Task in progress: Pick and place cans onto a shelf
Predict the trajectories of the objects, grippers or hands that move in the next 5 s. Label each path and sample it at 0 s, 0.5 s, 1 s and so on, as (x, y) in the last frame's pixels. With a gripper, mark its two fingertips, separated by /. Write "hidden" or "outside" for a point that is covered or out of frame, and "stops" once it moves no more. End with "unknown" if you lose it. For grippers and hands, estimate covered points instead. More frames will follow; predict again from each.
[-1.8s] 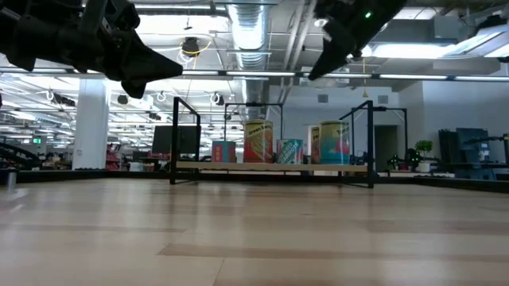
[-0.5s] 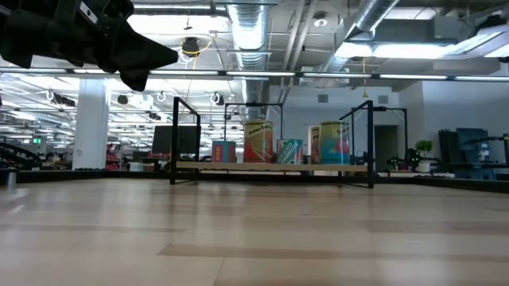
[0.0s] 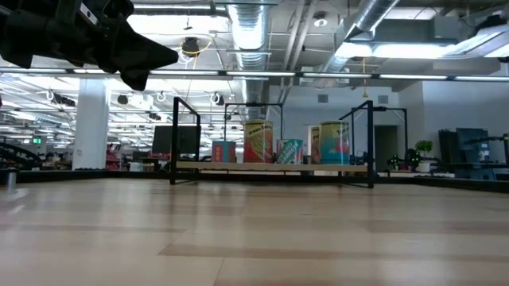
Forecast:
green dotted peas can: hidden hidden (258, 114) (243, 137) (227, 156) (220, 159) (219, 160) (220, 167) (222, 172) stops
robot's left gripper: (178, 56)/(178, 56) (178, 56)/(178, 56) (178, 53)/(178, 53) (178, 55)/(178, 55) (179, 57)/(179, 57) (179, 58)/(179, 58) (179, 58)/(179, 58) (178, 57)/(178, 57) (175, 60)/(175, 60) (182, 68)/(182, 68) (213, 105)/(212, 105)
robot's right gripper: outside outside (329, 111)/(328, 111) (250, 127)/(250, 127) (235, 147)/(234, 147) (230, 144)/(229, 142) (227, 144)/(226, 142) (230, 143)/(229, 141) (250, 97)/(250, 97) (294, 58)/(294, 58) (305, 56)/(304, 56)

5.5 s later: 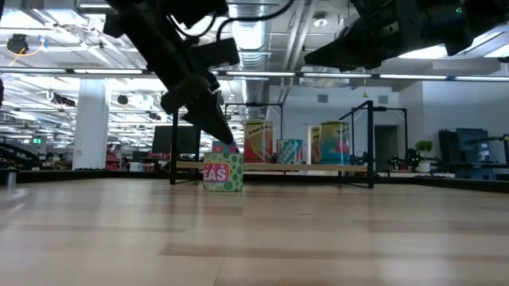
green dotted peas can: (223, 172) (223, 172) (224, 151) (223, 130) (223, 135) (223, 139) (220, 141) (218, 142) (216, 142) (219, 148) (220, 150)
robot's left gripper: (232, 138)/(231, 141) (231, 154)/(230, 157) (239, 138)/(239, 138) (233, 121)/(233, 121) (232, 126)/(232, 126) (232, 130)/(232, 130) (230, 131)/(230, 131) (225, 132)/(225, 132) (223, 132)/(223, 132) (223, 132)/(223, 132) (222, 136)/(222, 136)

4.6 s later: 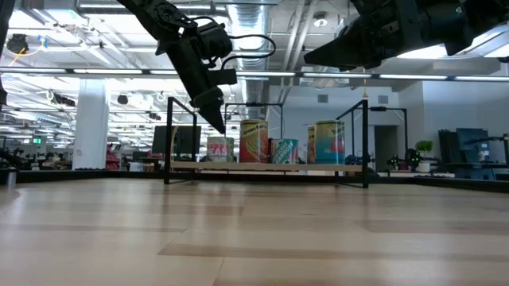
robot's left gripper: (223, 132)/(223, 132) (221, 135)/(222, 136) (221, 132)/(221, 133) (242, 77)/(242, 77) (201, 58)/(201, 58) (159, 61)/(159, 61) (137, 65)/(137, 65) (135, 68)/(135, 68) (137, 73)/(137, 73) stops
robot's right gripper: (306, 59)/(305, 59) (306, 59)/(305, 59) (306, 59)/(305, 59) (312, 50)/(312, 50) (352, 62)/(352, 62) (372, 82)/(372, 82) (380, 83)/(380, 83) (386, 94)/(386, 94) (385, 98)/(386, 99) stops

